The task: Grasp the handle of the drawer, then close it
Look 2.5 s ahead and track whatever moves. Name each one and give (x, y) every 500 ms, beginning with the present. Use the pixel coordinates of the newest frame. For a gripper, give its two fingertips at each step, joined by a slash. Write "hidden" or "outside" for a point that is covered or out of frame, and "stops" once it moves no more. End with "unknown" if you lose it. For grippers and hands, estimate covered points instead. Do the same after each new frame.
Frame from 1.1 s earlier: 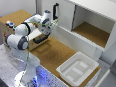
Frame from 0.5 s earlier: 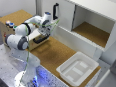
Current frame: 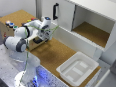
wooden drawer with black handle: (36, 38) (36, 38) (36, 38) (36, 37) (33, 36) (31, 34)
gripper: (47, 40)/(42, 36) (47, 41)/(42, 37) (47, 41)/(43, 37) (45, 40)/(44, 38) (43, 38)/(42, 37) (39, 36)/(38, 35)

